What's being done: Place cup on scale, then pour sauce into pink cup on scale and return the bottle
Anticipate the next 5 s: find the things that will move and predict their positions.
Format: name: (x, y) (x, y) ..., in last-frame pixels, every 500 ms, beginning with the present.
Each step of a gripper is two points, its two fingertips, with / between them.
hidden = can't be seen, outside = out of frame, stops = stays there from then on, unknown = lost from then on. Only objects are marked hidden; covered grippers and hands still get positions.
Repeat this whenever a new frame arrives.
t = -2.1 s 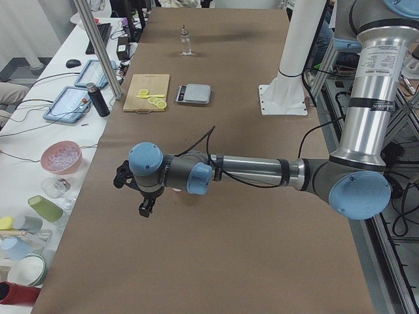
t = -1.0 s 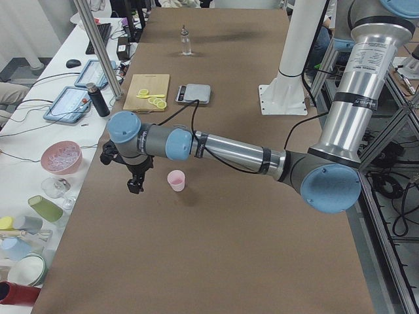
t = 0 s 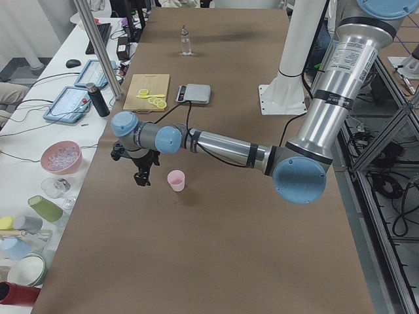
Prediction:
pink cup: (176, 181) (176, 181) (176, 181) (176, 181) (176, 181) (176, 181) (176, 181) (174, 172) (169, 154) (167, 135) (176, 112)
robot's left gripper: (149, 185)/(157, 166) (154, 186)/(162, 169) (157, 189)/(165, 172) (160, 193)/(169, 176) (165, 194)/(174, 178) (168, 195)/(176, 179) (170, 193)/(176, 181) (173, 187)/(174, 186) (166, 170)/(166, 170) (164, 139)/(165, 139) (177, 110)/(177, 109)
robot's right gripper: (202, 8)/(201, 4) (202, 8)/(201, 4) (201, 8)/(201, 4) (201, 8)/(201, 4) (201, 9)/(201, 4) (201, 9)/(201, 4) (201, 9)/(200, 4) (200, 9)/(200, 4) (200, 9)/(200, 5) (200, 11)/(198, 6) (199, 16)/(196, 12)

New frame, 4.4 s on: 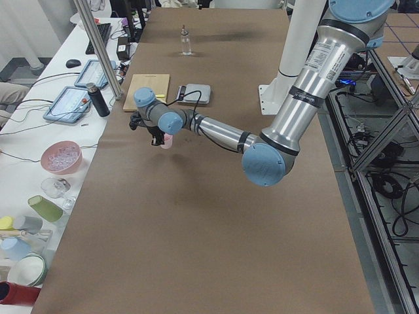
pink cup: (165, 139) (174, 116) (183, 94) (186, 89) (188, 84) (190, 82) (192, 84) stops
robot's left gripper: (163, 145)/(163, 145) (175, 114)/(175, 114) (184, 98)/(184, 97) (187, 88)/(187, 88) (189, 86)/(189, 85) (190, 87)/(190, 86) (191, 88)/(191, 88) (194, 89)/(194, 89) (195, 89)/(195, 86) (193, 88)/(194, 76) (191, 85)/(192, 73)
robot's right gripper: (200, 10)/(199, 6) (199, 15)/(196, 10) (197, 20)/(192, 15) (194, 24)/(189, 20) (192, 27)/(187, 23) (191, 28)/(186, 24) stops

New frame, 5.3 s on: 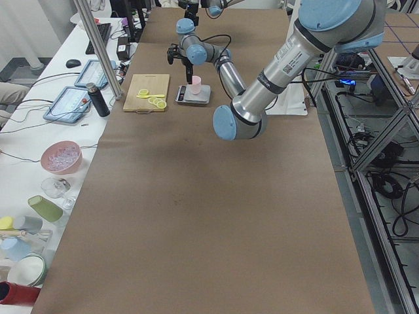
robot's right gripper: (193, 32)/(187, 28) (194, 36)/(187, 32) (195, 38)/(187, 34) (195, 40)/(188, 36) (196, 42)/(188, 38) (195, 43)/(187, 39) (193, 44)/(185, 39) (192, 44)/(184, 39) (190, 44)/(183, 39) stops

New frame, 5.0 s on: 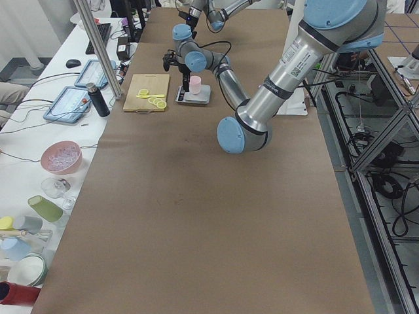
clear glass sauce bottle: hidden hidden hidden hidden hidden (185, 46) (186, 42) (184, 43) (181, 45) (178, 46) (176, 46)
robot's left gripper: (187, 92)/(188, 79) (187, 92)/(189, 79) (185, 95)/(187, 82) (177, 108)/(181, 95) (166, 129)/(173, 115) (164, 158)/(172, 142) (164, 174)/(172, 157) (165, 185)/(172, 167) (165, 193)/(171, 174) stops
robot's right gripper: (187, 45)/(182, 41) (187, 45)/(182, 42) (186, 47)/(181, 44) (182, 50)/(177, 47) (181, 51)/(176, 47) (188, 50)/(183, 44) (191, 47)/(184, 41) (186, 49)/(179, 42) (183, 53)/(175, 45) (180, 54)/(172, 47) (177, 54)/(169, 46)

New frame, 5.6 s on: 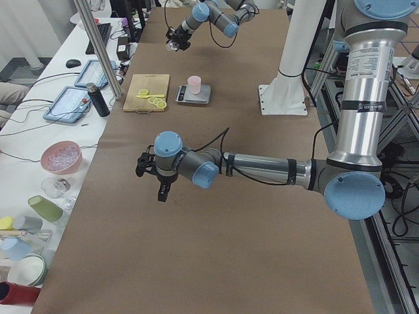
clear glass sauce bottle: (174, 45) (175, 47) (177, 50) (180, 53) (181, 54) (181, 53) (180, 53) (179, 51) stops
robot's left gripper: (164, 200)/(170, 180) (161, 211)/(168, 190) (156, 216)/(162, 193) (155, 218)/(160, 194) (155, 220)/(159, 196) (155, 220)/(160, 196) (155, 221)/(160, 197) (156, 222)/(161, 198) stops
robot's right gripper: (176, 51)/(167, 45) (178, 53)/(169, 47) (179, 54)/(171, 48) (183, 57)/(174, 52) (185, 59)/(177, 55) (185, 58)/(177, 54) (183, 57)/(175, 53) stops

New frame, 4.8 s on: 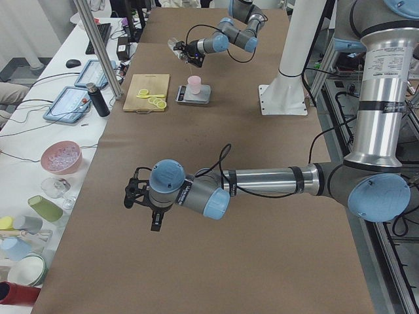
clear glass sauce bottle: (178, 50) (177, 51) (175, 52) (174, 52) (175, 48) (175, 44) (175, 40) (176, 36) stops
robot's left gripper: (156, 224)/(160, 199) (155, 224)/(160, 200) (153, 223)/(159, 199) (152, 222)/(158, 198) (148, 216)/(155, 192) (149, 190)/(155, 166) (151, 181)/(157, 158) stops
robot's right gripper: (182, 54)/(174, 50) (180, 58)/(173, 52) (179, 61)/(171, 54) (177, 59)/(169, 52) (176, 53)/(170, 46) (175, 49)/(170, 43) (171, 42)/(167, 36) (174, 39)/(171, 34) (178, 35)/(175, 31) stops

